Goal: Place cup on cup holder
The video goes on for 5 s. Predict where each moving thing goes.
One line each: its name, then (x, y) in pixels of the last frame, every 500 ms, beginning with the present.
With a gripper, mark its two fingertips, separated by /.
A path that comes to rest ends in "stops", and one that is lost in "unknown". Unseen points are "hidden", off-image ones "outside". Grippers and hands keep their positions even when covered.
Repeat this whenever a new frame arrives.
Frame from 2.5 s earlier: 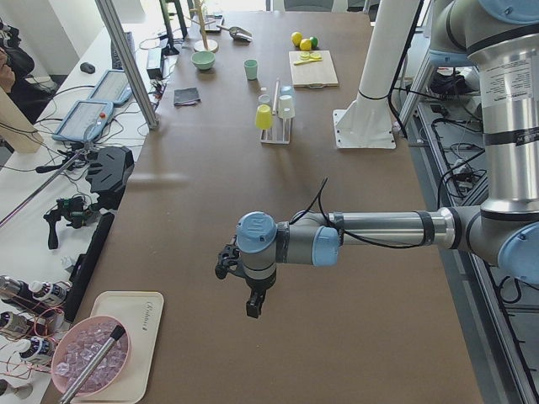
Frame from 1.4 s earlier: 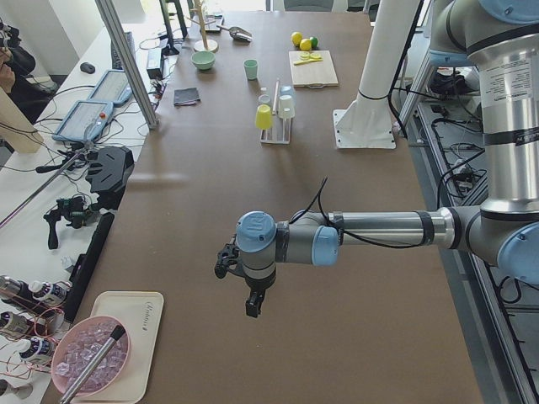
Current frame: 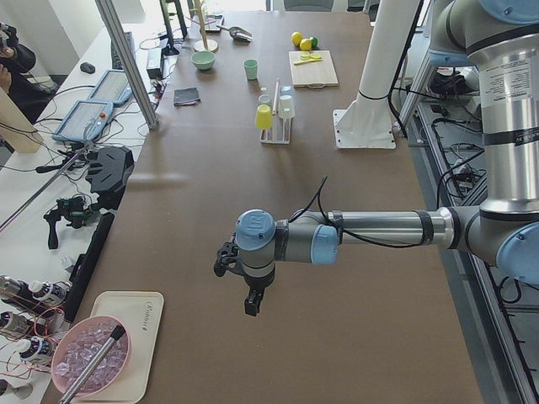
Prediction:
robot's left gripper: (256, 310)/(266, 281) (257, 311)/(267, 282) (260, 316)/(270, 287) (239, 305)/(252, 276) (204, 281)/(217, 255) (189, 258)/(202, 235) (197, 239)/(208, 219) (210, 236)/(220, 216) (223, 230)/(233, 212) (232, 234)/(243, 216) (234, 240)/(246, 222)
robot's right gripper: (281, 0)/outside (277, 10)/(275, 4) (270, 27)/(264, 18) (262, 36)/(255, 27) (251, 44)/(243, 35) (251, 62)/(241, 54) (255, 68)/(242, 61) (255, 70)/(241, 65) (253, 71)/(238, 67) (255, 72)/(240, 68) (258, 72)/(244, 69)

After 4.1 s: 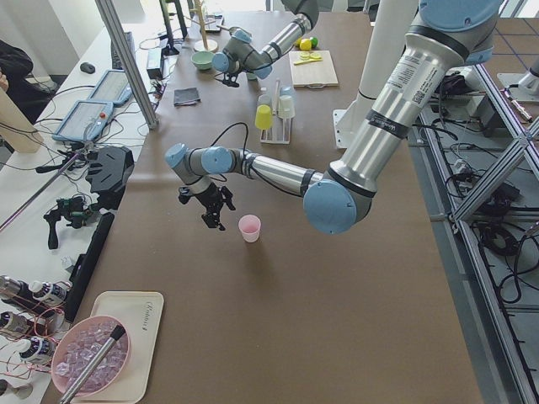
green cup: (251, 69) (251, 69) (251, 69) (251, 69) (251, 69) (251, 68) (251, 68) (252, 67) (249, 55) (247, 43) (248, 40)
robot's left gripper: (226, 230)/(236, 212) (232, 236)/(243, 218) (233, 240)/(246, 222) (234, 237)/(246, 220) (240, 239)/(252, 222) (245, 241)/(256, 224) (246, 242)/(258, 225) (248, 243)/(259, 226) (249, 244)/(261, 227) stops
robot's right gripper: (253, 71)/(239, 67) (255, 72)/(241, 68) (259, 73)/(245, 70) (261, 72)/(247, 69) (262, 70)/(248, 68) (263, 70)/(249, 67) (264, 69)/(250, 66) (262, 68)/(251, 65) (258, 59)/(247, 57) (256, 46)/(246, 43) (256, 40)/(246, 38)

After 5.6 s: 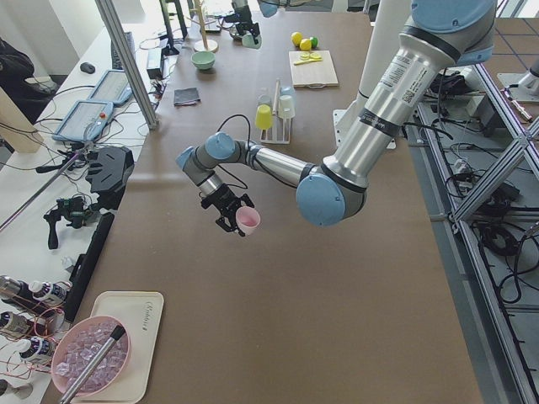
pink cup: (248, 220) (232, 204) (217, 189) (206, 174) hidden hidden hidden hidden hidden hidden (281, 75)
green cup: (252, 40) (251, 43) (251, 45) (251, 43) (255, 51) (259, 60) (260, 67) (262, 74) (261, 77) stops
robot's left gripper: (245, 237)/(257, 224) (227, 224)/(239, 212) (206, 205)/(217, 195) (193, 185)/(203, 174) (198, 151)/(207, 140) (210, 129)/(220, 117) (220, 126)/(232, 116) (225, 110)/(238, 101) (233, 94)/(247, 85) (254, 80)/(267, 71) (272, 79)/(286, 69)
robot's right gripper: (257, 45)/(248, 45) (256, 48)/(246, 48) (257, 48)/(246, 50) (258, 46)/(244, 47) (256, 52)/(242, 49) (266, 65)/(251, 62) (271, 78)/(256, 75) (265, 78)/(250, 75) (263, 81)/(249, 77) stops

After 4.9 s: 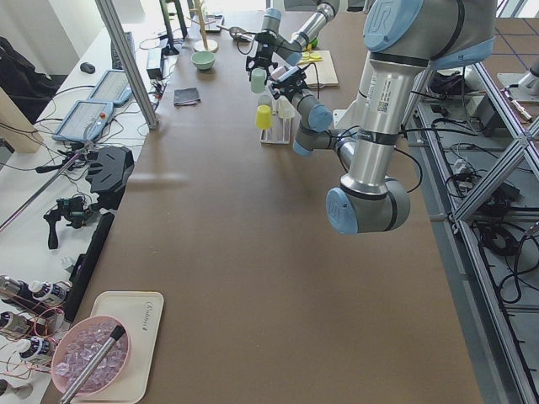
pink cup: (279, 74) (290, 82) (295, 82) (294, 85) (292, 88) (289, 90) (287, 92) (284, 95) (283, 99) (284, 107) (286, 115)
green cup: (259, 80) (259, 81) (259, 80) (260, 80) (262, 80) (263, 80) (263, 85) (263, 90) stops
robot's left gripper: (270, 78)/(283, 69) (284, 85)/(297, 77) (288, 85)/(301, 77) (288, 93)/(301, 84) (280, 91)/(293, 85) (280, 92)/(292, 86) (277, 92)/(290, 85) (273, 95)/(285, 89) (271, 98)/(283, 92) (272, 101)/(284, 95) (273, 105)/(290, 97)
robot's right gripper: (263, 84)/(249, 81) (264, 85)/(249, 81) (264, 84)/(250, 81) (265, 83)/(251, 80) (266, 84)/(252, 81) (268, 83)/(254, 81) (273, 82)/(254, 79) (273, 82)/(254, 79) (272, 82)/(253, 80) (267, 77)/(249, 76) (259, 63)/(243, 64)

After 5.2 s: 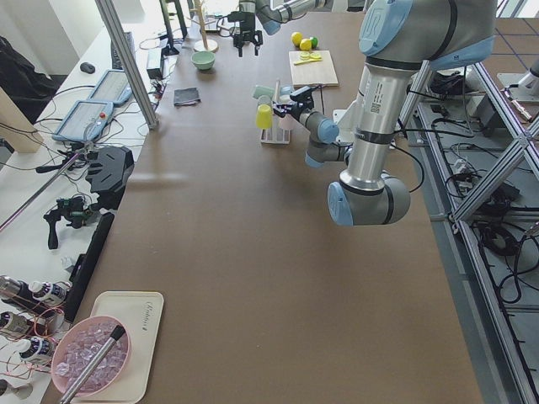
robot's left gripper: (273, 102)/(290, 94) (264, 89)/(282, 81) (232, 105)/(249, 99) (193, 137)/(210, 132) (187, 185)/(203, 177) (198, 220)/(211, 206) (210, 253)/(215, 230) (224, 283)/(225, 254) (248, 310)/(246, 277) (247, 314)/(245, 282) (241, 306)/(241, 275)
robot's right gripper: (255, 57)/(241, 58) (252, 52)/(242, 52) (254, 43)/(248, 40) (259, 19)/(254, 11) (271, 4)/outside (283, 7)/outside (284, 8)/(283, 1) (282, 9)/(282, 1) (276, 9)/(279, 2) stops

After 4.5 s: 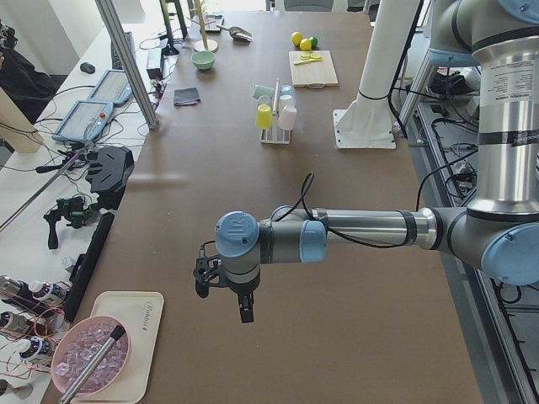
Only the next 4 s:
robot's left gripper: (247, 314)/(245, 282) (241, 306)/(241, 275) (235, 303)/(238, 273) (248, 312)/(249, 281) (250, 313)/(251, 282) (249, 313)/(251, 282) (247, 315)/(249, 284) (247, 316)/(249, 285) (244, 312)/(246, 282)

